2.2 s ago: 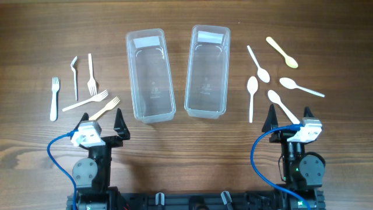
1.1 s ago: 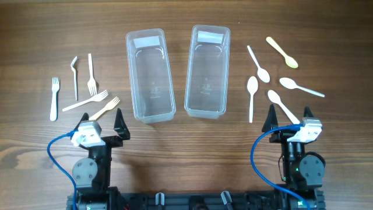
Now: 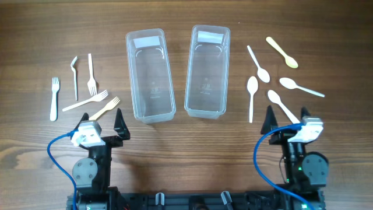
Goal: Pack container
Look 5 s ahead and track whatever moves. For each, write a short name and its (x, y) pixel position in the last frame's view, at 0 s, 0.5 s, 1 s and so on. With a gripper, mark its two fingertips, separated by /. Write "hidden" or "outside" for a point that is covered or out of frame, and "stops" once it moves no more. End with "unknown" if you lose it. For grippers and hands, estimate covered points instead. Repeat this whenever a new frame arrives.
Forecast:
white plastic spoon: (252, 98) (252, 98) (252, 98) (249, 93) (244, 85) (240, 78) (211, 84) (204, 85) stops
robot's right gripper: (271, 106)/(302, 107) (252, 71)/(280, 76) (245, 94)/(256, 94) (243, 99)/(257, 98) (252, 98)/(252, 98) (237, 76)/(237, 76) (197, 76)/(214, 75) (297, 82)/(334, 89) (281, 94)/(309, 84) (275, 105)/(291, 100) (273, 111)/(286, 108)

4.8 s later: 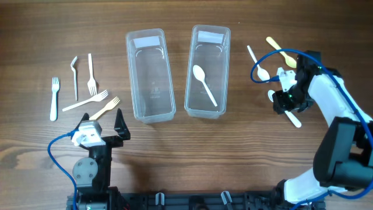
white plastic spoon: (205, 85) (205, 85) (205, 85) (205, 85) (205, 85) (203, 94) stops
white spoon with wide handle: (284, 108) (282, 109) (268, 102) (253, 73) (206, 64) (209, 74) stops
white plastic spoon: hidden hidden hidden (301, 88) (301, 88) hidden hidden (301, 88) (296, 87) (283, 90) (277, 88)
robot's right gripper: (275, 108)/(289, 105) (275, 109)/(282, 107) (265, 99)/(266, 99) (250, 68)/(251, 68) (204, 62)/(205, 62) (237, 56)/(259, 58) (308, 74)/(338, 79) (290, 87)/(312, 79) (290, 88)/(298, 84) (279, 91)/(279, 91) (278, 85)/(278, 85)

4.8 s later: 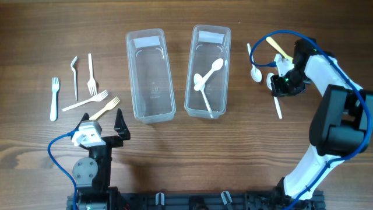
white plastic spoon: (274, 94) (280, 79) (234, 65) (206, 62) (207, 70) (207, 70) (207, 70) (207, 70) (207, 70) (213, 69) (217, 69)
white plastic spoon: (254, 64) (254, 64) hidden hidden (254, 64) (256, 65) (259, 68) (267, 54) (237, 62) (217, 81) (219, 86)
robot's right gripper: (274, 94)/(274, 94) (278, 78)/(279, 78) (224, 58)/(225, 58) (197, 54)/(212, 54) (239, 68)/(262, 67) (252, 63)/(273, 60) (255, 68)/(261, 67) (269, 54)/(269, 54) (226, 68)/(227, 68) (205, 66)/(218, 66) (277, 42)/(300, 47)

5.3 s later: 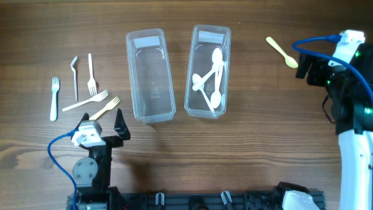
yellow plastic spoon: (283, 53) (283, 53) (283, 53) (283, 53) (283, 53) (279, 54) (277, 55) (277, 55) (270, 47) (252, 24) (228, 37)
robot's right gripper: (303, 53)/(338, 57) (303, 35)/(338, 30) (288, 49)/(315, 52) (289, 57)/(312, 67) (286, 54)/(306, 66) (268, 66)/(289, 66) (270, 66)/(293, 65) (264, 59)/(287, 50) (275, 57)/(276, 56) (272, 10)/(274, 10) (211, 54)/(217, 54)

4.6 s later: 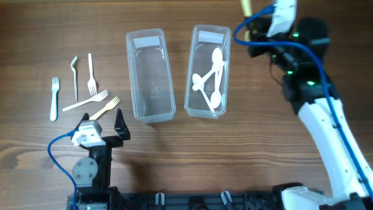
yellow plastic spoon: (248, 17) (221, 44) (200, 66) stops
yellow plastic fork: (101, 112) (101, 112) (101, 112) (101, 112) (101, 112) (101, 112) (101, 112) (101, 112) (101, 114) (88, 102) (77, 86)
robot's left gripper: (88, 114)/(118, 110) (88, 114)/(118, 110) (88, 114)/(118, 110) (88, 114)/(118, 110) (105, 110)/(132, 112) (88, 109)/(112, 88) (104, 135)/(101, 110) (100, 128)/(92, 106) (104, 123)/(100, 113) (102, 117)/(101, 117) (72, 85)/(72, 84)
robot's right gripper: (244, 20)/(246, 19) (201, 51)/(223, 52) (292, 31)/(332, 29) stops

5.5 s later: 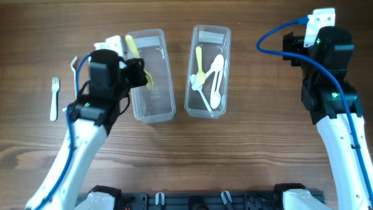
yellow plastic fork: (140, 62) (154, 83) (154, 83) (154, 83) (154, 83) (154, 83) (154, 83) (154, 83) (153, 82) stops
white plastic fork: (86, 101) hidden (86, 101) (86, 101) (87, 103) (81, 106) (63, 79) (136, 79) (157, 86) (165, 90) (165, 90)
robot's left gripper: (138, 59)/(141, 59) (104, 64)/(125, 51) (85, 121)/(82, 95) (86, 114)/(80, 91) (88, 108)/(86, 97) (95, 119)/(95, 118) (65, 74)/(65, 74) (151, 67)/(152, 67) (81, 61)/(112, 56) (71, 74)/(94, 63) (90, 78)/(98, 74)

